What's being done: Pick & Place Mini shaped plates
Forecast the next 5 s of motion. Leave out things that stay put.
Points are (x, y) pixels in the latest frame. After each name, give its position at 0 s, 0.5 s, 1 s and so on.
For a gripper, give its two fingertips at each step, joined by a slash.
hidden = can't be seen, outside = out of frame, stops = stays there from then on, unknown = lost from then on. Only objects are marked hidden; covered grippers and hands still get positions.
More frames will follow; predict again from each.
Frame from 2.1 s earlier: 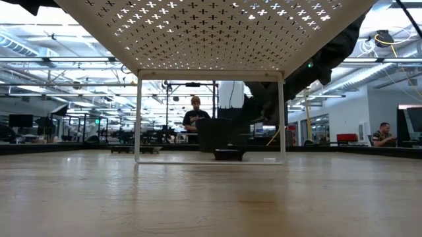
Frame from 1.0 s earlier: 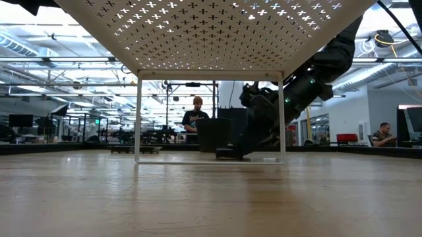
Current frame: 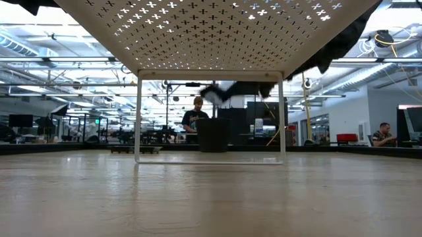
robot's left gripper: (133, 2)/(132, 0) (133, 2)/(132, 0) (133, 2)/(132, 0) (133, 6)/(131, 4) (133, 5)/(131, 3) (141, 13)/(140, 11) (150, 23)/(149, 22) stops
robot's right gripper: (232, 91)/(232, 91) (220, 9)/(220, 9) outside (181, 18)/(181, 18) (183, 18)/(182, 20) (210, 13)/(201, 22) (253, 1)/(233, 12) (273, 18)/(248, 23) (265, 12)/(243, 15) outside outside

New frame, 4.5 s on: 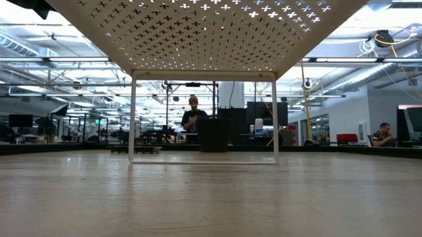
robot's right gripper: outside outside outside outside (187, 14)/(187, 14) (205, 28)/(205, 28) (221, 23)/(221, 23) (252, 15)/(252, 15) (282, 10)/(282, 10) (309, 3)/(309, 3) (328, 3)/(328, 3)

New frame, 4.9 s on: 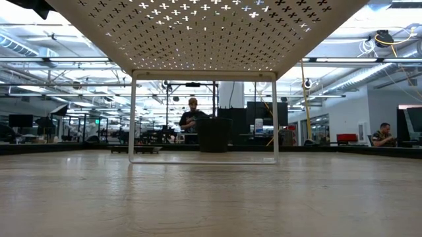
robot's right gripper: (325, 5)/(325, 5) outside outside outside outside outside outside/(388, 23) outside/(384, 22) outside/(365, 20) outside/(354, 22) outside/(360, 30)

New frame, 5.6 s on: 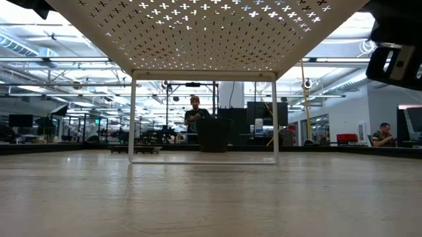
robot's right gripper: outside/(360, 1) outside outside outside outside outside outside outside (204, 18)/(200, 21) outside/(197, 2) (195, 13)/(188, 15)

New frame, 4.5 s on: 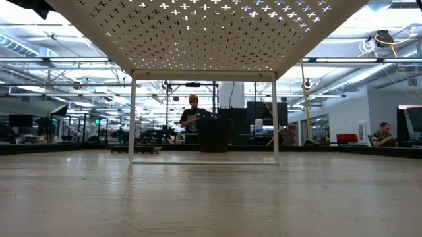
robot's right gripper: outside/(197, 2) (195, 13)/(188, 15) (194, 23)/(191, 24) (192, 26)/(191, 26) (184, 6)/(184, 6) (174, 10)/(174, 10) (174, 21)/(174, 21) (174, 16)/(174, 16) (176, 8)/(176, 8) outside (177, 13)/(177, 13)

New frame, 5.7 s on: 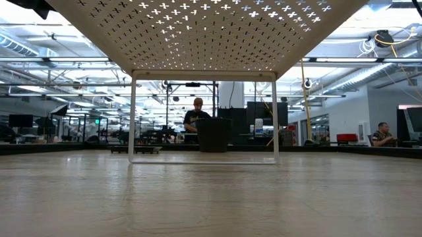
dark footed mini plate: (121, 149) (121, 149) (121, 149) (121, 149) (121, 149) (121, 149) (121, 146) (121, 130) hidden hidden hidden
robot's left gripper: (150, 23)/(149, 22) (150, 23)/(149, 22) (152, 16)/(152, 14) (100, 108)/(111, 106) (105, 140)/(118, 139) (108, 148)/(118, 147) (111, 147)/(111, 147) (119, 106)/(119, 106) (136, 13)/(136, 13) (137, 6)/(136, 6) (143, 15)/(142, 15)
robot's right gripper: (173, 2)/(172, 3) outside (307, 17)/(304, 20) (308, 30)/(307, 31) (308, 25)/(306, 27) stops

